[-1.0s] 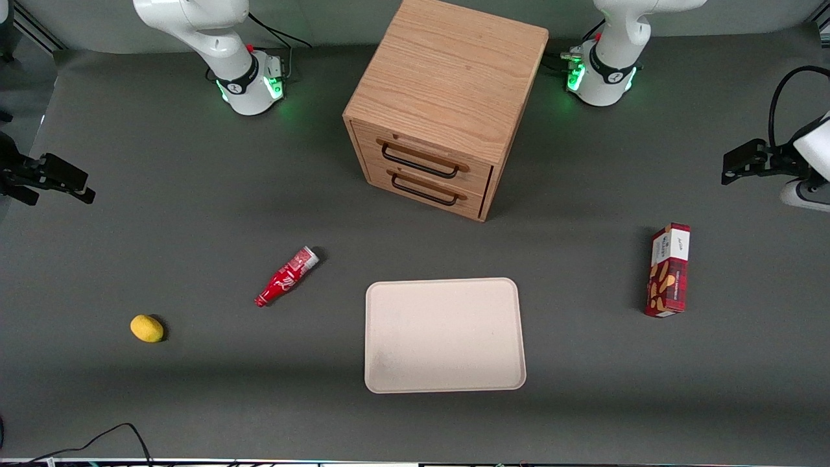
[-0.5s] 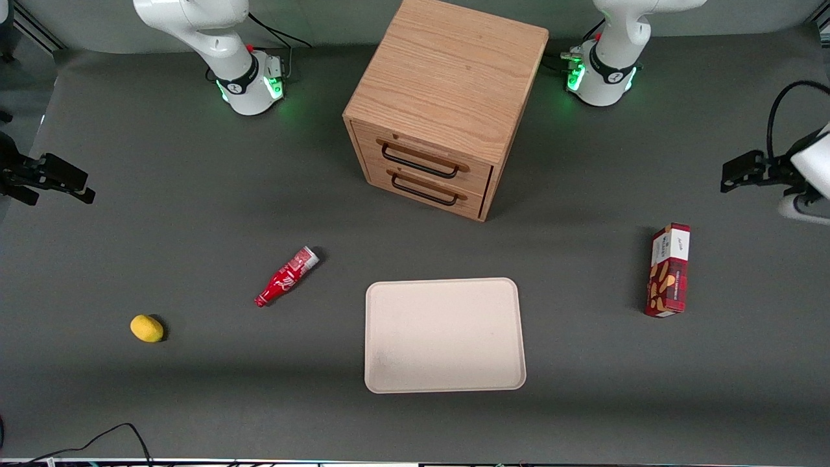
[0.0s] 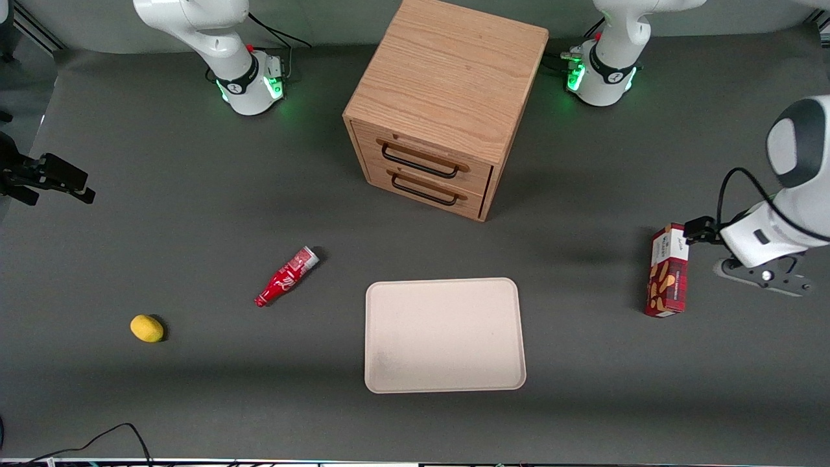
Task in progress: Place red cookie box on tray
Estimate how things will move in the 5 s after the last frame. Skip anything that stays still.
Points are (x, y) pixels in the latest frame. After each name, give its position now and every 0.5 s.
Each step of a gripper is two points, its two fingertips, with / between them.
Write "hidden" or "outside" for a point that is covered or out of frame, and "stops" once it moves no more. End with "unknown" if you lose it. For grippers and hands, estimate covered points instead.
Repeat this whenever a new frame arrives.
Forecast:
red cookie box: (668, 270) (668, 270) (668, 270) (668, 270) (668, 270) (669, 269) (698, 252) (705, 240) (701, 232) (571, 287) (514, 320)
gripper: (690, 240)/(739, 253) (672, 254)/(714, 265) (661, 262)/(699, 272) (654, 267)/(691, 276) (654, 268)/(688, 276) (663, 272)/(675, 275) (689, 255)/(703, 259) (752, 210)/(770, 215) (688, 238)/(706, 241) (538, 298)/(554, 299) (504, 327)/(517, 328)

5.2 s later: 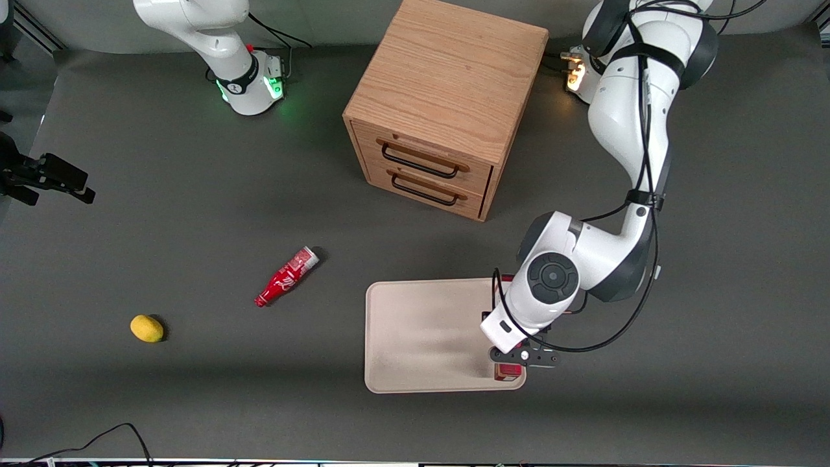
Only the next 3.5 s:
gripper: (501, 330)/(515, 331) (493, 333)/(506, 334) (489, 336)/(515, 338) (482, 334)/(521, 337) (496, 321)/(537, 323) (579, 289)/(630, 293) (656, 235)/(709, 240) (712, 201)/(767, 204)

